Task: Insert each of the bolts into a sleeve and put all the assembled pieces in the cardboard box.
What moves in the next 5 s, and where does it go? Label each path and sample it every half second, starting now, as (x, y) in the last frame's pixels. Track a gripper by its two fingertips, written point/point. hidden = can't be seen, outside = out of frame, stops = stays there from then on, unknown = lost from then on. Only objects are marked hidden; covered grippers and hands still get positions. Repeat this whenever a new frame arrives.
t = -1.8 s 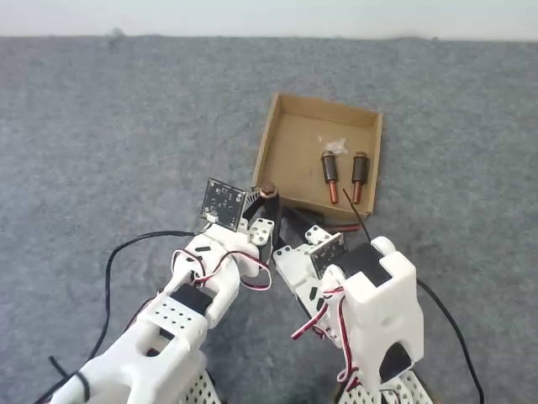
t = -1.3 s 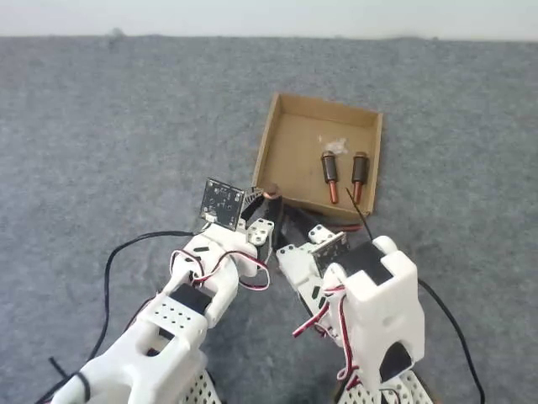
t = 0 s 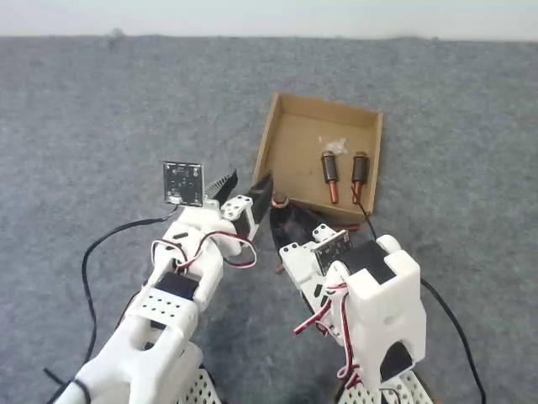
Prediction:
copper bolt: (280, 209) (283, 208) (294, 199) (305, 199) (315, 209) (325, 219) (329, 213) (333, 194) (340, 175) (341, 166) (341, 165)
black sleeve: (280, 209) (283, 208) (294, 198) (305, 197) (315, 206) (325, 216) (328, 208) (328, 197) hidden (340, 160) (340, 159)
copper bolt: (304, 257) (304, 257) (304, 257) (304, 257) (307, 268) (311, 278) (312, 283) stops
left gripper: (235, 170)/(272, 172) (206, 192)/(214, 193) (192, 229)/(201, 230) (193, 247)/(202, 248) stops
right gripper: (272, 210)/(288, 204) (276, 210)/(291, 203) (286, 200)/(302, 194) (298, 201)/(314, 197) (307, 210)/(323, 206) (317, 219)/(332, 215) (320, 211)/(335, 208) (325, 190)/(339, 187) (332, 169)/(346, 167) (333, 161)/(348, 159) (332, 159)/(349, 157)

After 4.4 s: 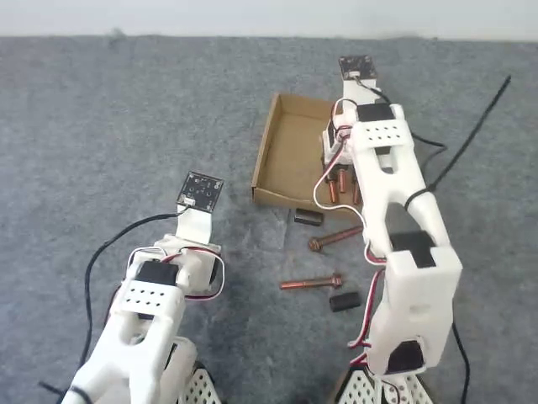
right gripper: (334, 161)/(348, 159) (332, 160)/(348, 158) (333, 157)/(355, 154) (341, 199)/(360, 191) (349, 242)/(366, 229) (353, 298)/(361, 279) (346, 310)/(349, 287) (343, 311)/(343, 288) (337, 310)/(338, 287) (338, 311)/(338, 290) (335, 309)/(336, 294)

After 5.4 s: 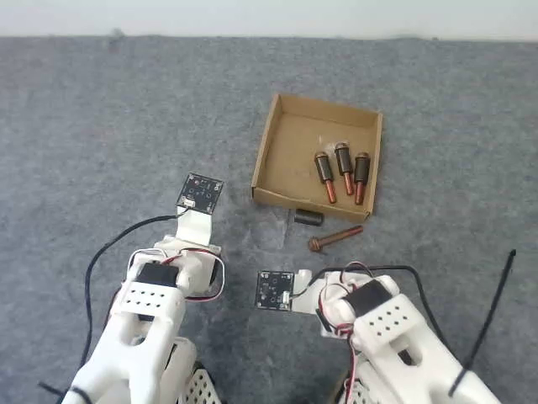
left gripper: (194, 247)/(203, 248) (194, 247)/(203, 248) (194, 247)/(203, 248) (191, 242)/(203, 244) (220, 245)/(235, 254) (271, 258)/(288, 276) (288, 265)/(302, 290) (292, 266)/(303, 290) (298, 269)/(306, 290) (303, 274)/(308, 288) (307, 276)/(310, 286)
right gripper: (335, 309)/(336, 294) (331, 300)/(333, 285) (348, 280)/(358, 271) (390, 262)/(405, 261) (415, 255)/(430, 258) (424, 250)/(439, 253) stops

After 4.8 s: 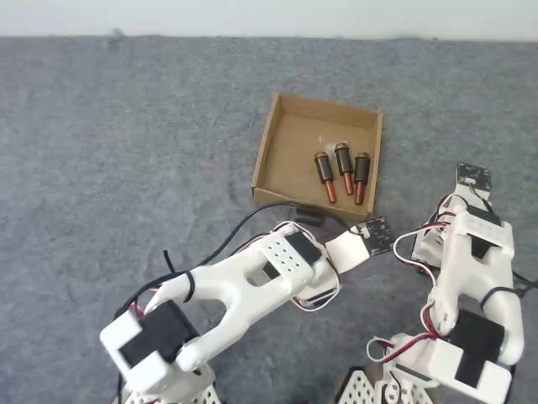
copper bolt: hidden hidden hidden (236, 231) (207, 226) (177, 222) (166, 221) stops
black sleeve: hidden hidden hidden hidden hidden hidden (419, 83) (414, 83) (384, 112) (326, 159) (291, 192)
left gripper: (306, 277)/(309, 287) (308, 274)/(312, 284) (299, 254)/(305, 263) (237, 215)/(246, 219) (204, 211)/(214, 213) (172, 207)/(182, 206) (159, 205)/(169, 204) stops
right gripper: (425, 248)/(440, 252) (425, 248)/(440, 252) (425, 248)/(440, 252) (425, 247)/(440, 251) (426, 216)/(442, 219) (427, 185)/(443, 187) (418, 118)/(433, 120) (406, 80)/(423, 81) (375, 109)/(393, 109) (317, 159)/(335, 155) (282, 194)/(299, 187)

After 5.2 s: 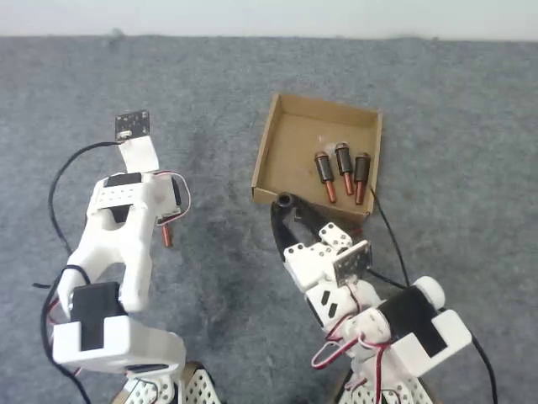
copper bolt: (165, 219) hidden hidden hidden (224, 178) (235, 180) (246, 182) (257, 184) (259, 190) (261, 195) (261, 202)
black sleeve: (285, 202) (280, 209) (274, 216) (270, 222) (270, 221) (270, 221) (270, 221) (270, 221) (267, 221) stops
left gripper: (158, 204)/(168, 202) (174, 197)/(184, 196) (189, 190)/(199, 191) (204, 183)/(215, 183) (217, 170)/(230, 171) (228, 172)/(241, 174) (239, 174)/(252, 178) (250, 177)/(263, 181) (251, 183)/(265, 187) (253, 189)/(266, 194) (254, 195)/(267, 200)
right gripper: (277, 205)/(293, 197) (271, 212)/(287, 204) (266, 220)/(282, 211) (262, 225)/(277, 216) (262, 224)/(277, 215) (262, 224)/(277, 215) (262, 224)/(277, 215) (262, 224)/(277, 215) (260, 224)/(274, 215) stops

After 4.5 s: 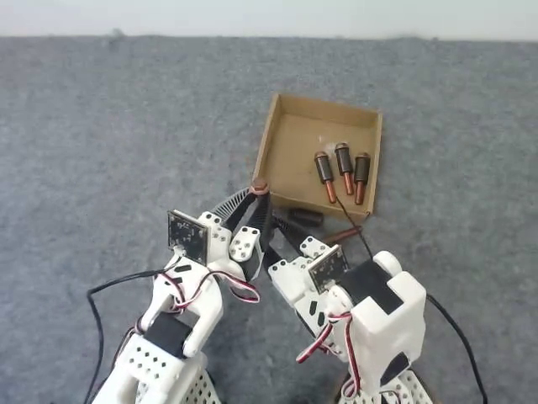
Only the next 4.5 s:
copper bolt: (261, 195) (261, 202) (262, 208) (265, 214) (277, 217) (279, 218) (283, 218) (288, 216) (299, 209) (318, 190)
black sleeve: (264, 221) (264, 220) (265, 220) (267, 219) (276, 219) (278, 219) (283, 219) (288, 217) (299, 210) (318, 190)
left gripper: (253, 189)/(266, 194) (254, 195)/(267, 200) (255, 201)/(268, 206) (255, 207)/(271, 213) (253, 209)/(284, 222) (248, 205)/(279, 215) (219, 192)/(230, 193) (181, 206)/(187, 206) (183, 223)/(189, 224) (183, 223)/(189, 224)
right gripper: (257, 225)/(272, 216) (258, 224)/(272, 215) (258, 223)/(273, 214) (260, 222)/(276, 213) (268, 221)/(286, 211) (270, 221)/(288, 212) (274, 222)/(292, 213) (279, 218)/(297, 211) (290, 210)/(308, 204) (308, 190)/(328, 186)

